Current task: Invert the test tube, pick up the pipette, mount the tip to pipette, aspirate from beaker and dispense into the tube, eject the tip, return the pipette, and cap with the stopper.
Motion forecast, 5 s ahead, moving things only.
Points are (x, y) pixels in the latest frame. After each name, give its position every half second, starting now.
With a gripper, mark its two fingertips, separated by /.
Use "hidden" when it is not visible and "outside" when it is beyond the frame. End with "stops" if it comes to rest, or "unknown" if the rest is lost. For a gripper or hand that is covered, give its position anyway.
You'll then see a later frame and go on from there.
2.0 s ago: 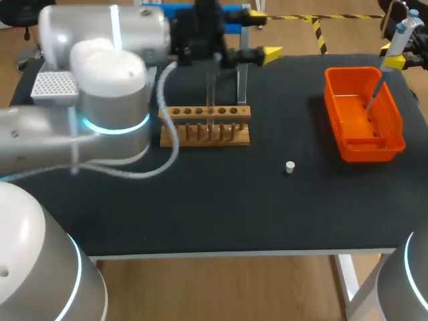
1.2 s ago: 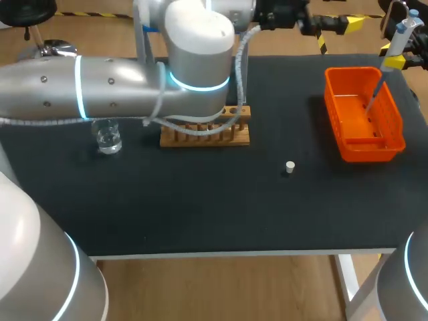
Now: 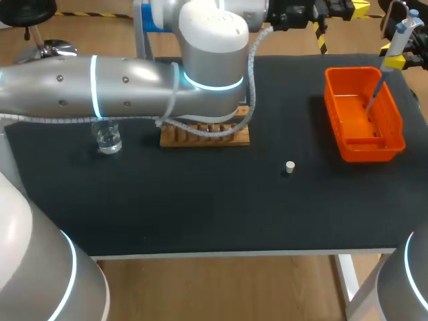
clear pipette tip: (370, 105) (370, 105) (370, 105) (370, 105) (370, 105) (370, 105) (370, 105) (370, 106) (370, 108) (368, 123) (364, 142)
robot's left gripper: (369, 6)/(369, 6) (387, 2)/(387, 2) (399, 3)/(399, 3) (401, 8)/(401, 8) (404, 14)/(404, 14) (406, 16)/(406, 16) (407, 19)/(407, 19) (406, 22)/(406, 22) (405, 25)/(405, 25) stops

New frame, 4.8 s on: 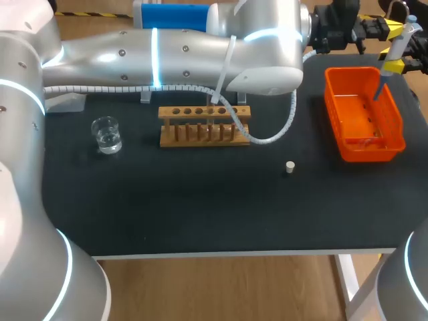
robot's left gripper: (403, 28)/(403, 28) (403, 10)/(405, 13) outside/(409, 16) outside/(385, 26) (350, 11)/(350, 37) (347, 9)/(343, 34) (317, 16)/(317, 41) (271, 32)/(274, 60) (227, 52)/(233, 80) (216, 60)/(223, 88) (215, 59)/(224, 87)

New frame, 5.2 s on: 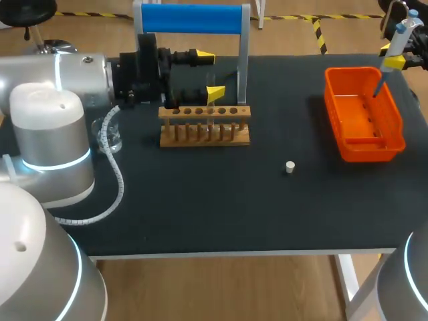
white and blue pipette: (397, 51) (397, 51) (389, 53) (350, 60) (303, 68) (277, 70) (250, 72) (231, 75) (216, 76) (211, 76) (207, 75)
robot's right gripper: (382, 61)/(378, 54) (382, 61)/(378, 54) (376, 64)/(371, 57) (337, 73)/(333, 66) (290, 83)/(286, 75) (256, 84)/(253, 76) (235, 85)/(232, 77) (217, 90)/(213, 82) (202, 91)/(199, 83) (196, 90)/(193, 83) (193, 89)/(190, 80)

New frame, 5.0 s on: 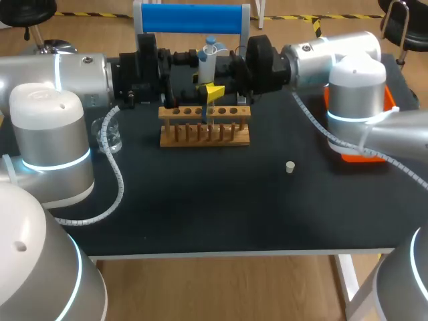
white and blue pipette: (207, 75) (207, 80) (211, 82) (211, 83) (211, 84) (211, 84) (211, 84) (211, 84) (211, 84) (211, 84) (205, 84)
robot's left gripper: (215, 59)/(224, 87) (217, 65)/(219, 74) (218, 66)/(221, 75) stops
robot's right gripper: (193, 89)/(190, 80) (192, 93)/(189, 84) (196, 94)/(192, 80) (232, 91)/(220, 64) (256, 78)/(248, 53) (257, 57)/(256, 33) (237, 37)/(240, 16) (229, 35)/(236, 14) (226, 38)/(233, 16) (222, 37)/(230, 15) (222, 36)/(230, 15)

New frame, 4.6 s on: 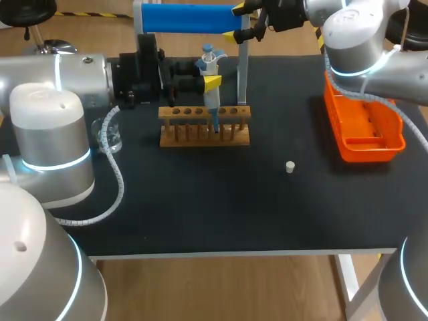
white and blue pipette: (211, 84) (204, 84) (196, 83) (165, 73) (151, 66) (149, 63) (150, 62) (146, 53) (143, 44) (141, 35) hidden
robot's left gripper: (218, 69)/(221, 77) (218, 69)/(221, 77) (208, 69)/(211, 76) (171, 58)/(175, 64) (155, 50)/(160, 55) (155, 47)/(161, 52) (155, 47)/(161, 52) (146, 35)/(153, 39) (146, 26)/(154, 29) (143, 18)/(151, 21) (143, 16)/(151, 18)

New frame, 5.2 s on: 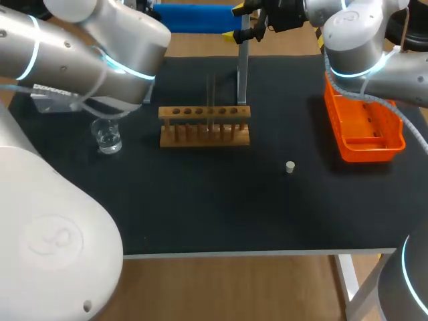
robot's left gripper: (144, 14)/(152, 17) (147, 14)/(156, 16) (149, 17)/(158, 19) (146, 19)/(162, 22) (138, 12)/(168, 19) (143, 1)/(173, 10) (153, 7)/(176, 23) (158, 21)/(173, 43) (158, 21)/(170, 42) (165, 40)/(175, 64) (181, 52)/(190, 76)

